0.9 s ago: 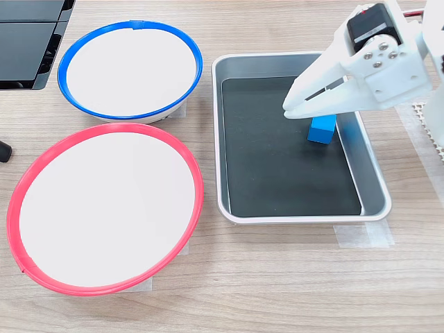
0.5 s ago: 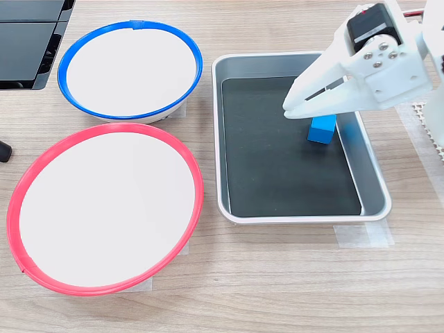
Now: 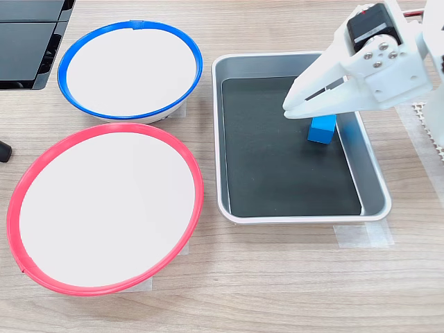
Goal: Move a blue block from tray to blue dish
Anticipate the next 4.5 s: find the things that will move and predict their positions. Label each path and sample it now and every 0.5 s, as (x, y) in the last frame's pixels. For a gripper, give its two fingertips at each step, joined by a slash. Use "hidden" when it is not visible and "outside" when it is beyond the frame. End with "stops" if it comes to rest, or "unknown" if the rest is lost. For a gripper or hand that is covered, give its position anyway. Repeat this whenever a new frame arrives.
blue block: (322, 128) (322, 128) (322, 126) (322, 125) (295, 119) (228, 109) (160, 98) (120, 92) stops
white robot gripper: (284, 107)/(285, 115) (295, 110)/(297, 117) (304, 112)/(306, 125) (314, 115)/(316, 132) (296, 104)/(298, 123) (237, 74)/(242, 88) (178, 43)/(185, 54) (163, 37)/(170, 45) (212, 67)/(217, 75) (262, 96)/(265, 105)

